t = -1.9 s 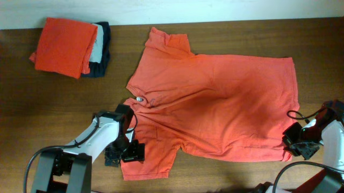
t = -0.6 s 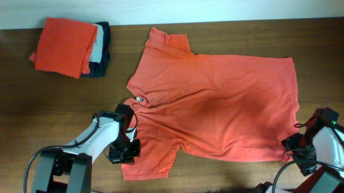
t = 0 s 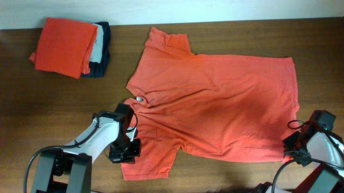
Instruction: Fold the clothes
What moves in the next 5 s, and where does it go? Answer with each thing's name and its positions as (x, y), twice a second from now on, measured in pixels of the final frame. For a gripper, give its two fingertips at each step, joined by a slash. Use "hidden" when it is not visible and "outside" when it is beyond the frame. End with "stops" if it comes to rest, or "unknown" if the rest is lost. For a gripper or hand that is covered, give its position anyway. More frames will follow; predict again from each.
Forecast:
robot's right gripper: (291, 150)/(297, 158) (307, 137)/(307, 137) (293, 125)/(304, 135) (290, 125)/(303, 136) (285, 130)/(298, 143) (292, 136)/(297, 142) (298, 125)/(298, 125) (283, 105)/(296, 115) (295, 121)/(302, 125) (294, 117)/(303, 119) (288, 115)/(300, 118)

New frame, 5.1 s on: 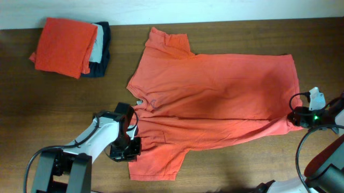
robot's left gripper: (133, 161)/(135, 160) (133, 161)/(135, 160) (133, 161)/(135, 160) (134, 160)/(135, 160) (135, 159)/(137, 158) (135, 158)/(137, 157) (135, 158)/(137, 158) (135, 158)/(137, 157) (134, 160)/(137, 159) (130, 161)/(138, 160) (134, 168)/(148, 165)
robot's right gripper: (288, 117)/(298, 119) (284, 119)/(299, 122) (291, 118)/(293, 119) (300, 115)/(307, 120) (314, 136)/(321, 144) (298, 130)/(304, 139) (298, 127)/(306, 138) (300, 131)/(307, 140) (307, 139)/(311, 146) (310, 142)/(310, 142) (310, 142)/(311, 142)

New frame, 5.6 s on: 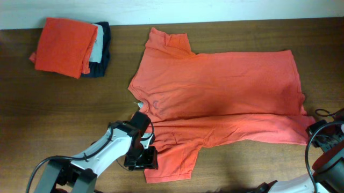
coral red t-shirt: (214, 101) (214, 101) (214, 101) (214, 99) (214, 97) (214, 94) (215, 88) stops
robot's left gripper: (145, 169)/(157, 168) (147, 173)/(147, 173) (144, 166)/(144, 166) (139, 153)/(139, 153) (135, 153)/(135, 153) (133, 128)/(133, 128) (139, 95)/(139, 95) (144, 84)/(144, 84) (146, 81)/(146, 81) (145, 82)/(145, 82) (142, 80)/(142, 80)
robot's right gripper: (310, 142)/(310, 142) (306, 139)/(306, 140) (308, 137)/(308, 137) (310, 128)/(310, 129) (320, 125)/(320, 125) (315, 117)/(316, 117) (318, 100)/(319, 100) (311, 95)/(311, 95) (296, 89)/(296, 89) (297, 88)/(297, 88) (298, 83)/(299, 84)

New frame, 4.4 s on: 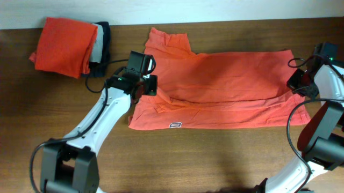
coral red t-shirt: (215, 86) (215, 86) (215, 86) (215, 86) (215, 86) (215, 86) (215, 86) (215, 86) (217, 95) stops
robot's left gripper: (146, 82)/(146, 82) (142, 80)/(142, 80) (138, 75)/(142, 75) (120, 75)/(133, 75) (135, 100)/(135, 100) (142, 111)/(142, 111) (140, 118)/(140, 118) (138, 119)/(138, 119) (136, 123)/(136, 123) stops
robot's right gripper: (296, 90)/(296, 90) (299, 83)/(299, 84) (285, 77)/(302, 89) (299, 70)/(321, 84) (309, 95)/(310, 95) (291, 109)/(291, 109) (294, 116)/(294, 116) (294, 115)/(294, 115) (297, 136)/(297, 136) (280, 98)/(280, 98) (208, 107)/(208, 107)

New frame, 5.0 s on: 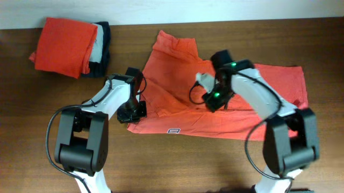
robot's left gripper: (137, 123)/(137, 123) (137, 123)/(137, 123) (137, 123)/(137, 123) (137, 122)/(137, 122) (137, 120)/(137, 120) (151, 37)/(167, 38) (150, 18)/(163, 18) (154, 42)/(164, 41) (156, 45)/(166, 45) (155, 45)/(166, 45) (156, 39)/(165, 40)
robot's right gripper: (208, 107)/(208, 107) (200, 119)/(200, 119) (203, 112)/(203, 112) (205, 98)/(205, 98) (236, 80)/(236, 80) (261, 69)/(276, 71) (285, 56)/(304, 61) (285, 61)/(304, 66) (280, 64)/(300, 69) (281, 61)/(301, 65) (292, 69)/(311, 74)

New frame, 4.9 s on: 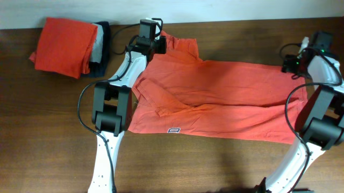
coral red t-shirt: (217, 95) (217, 95) (217, 95) (217, 95) (217, 95) (217, 96) (217, 100) (218, 102) (215, 109) (211, 111) (211, 112)
robot's left gripper: (156, 40)/(165, 40) (156, 36)/(165, 37) (157, 40)/(166, 40) (161, 40)/(163, 40) (162, 32)/(162, 32) (158, 38)/(158, 38) (152, 47)/(152, 47) (148, 52)/(148, 52) (146, 58)/(146, 58) (150, 62)/(156, 63) (157, 76)/(166, 78)
robot's right gripper: (287, 68)/(306, 73) (292, 70)/(310, 76) (290, 69)/(308, 75) (294, 71)/(299, 72) (296, 71)/(297, 71) (300, 72)/(300, 72) (299, 77)/(299, 77) (300, 86)/(301, 86) (323, 98)/(323, 98) (310, 105)/(310, 105) (309, 105)/(310, 105)

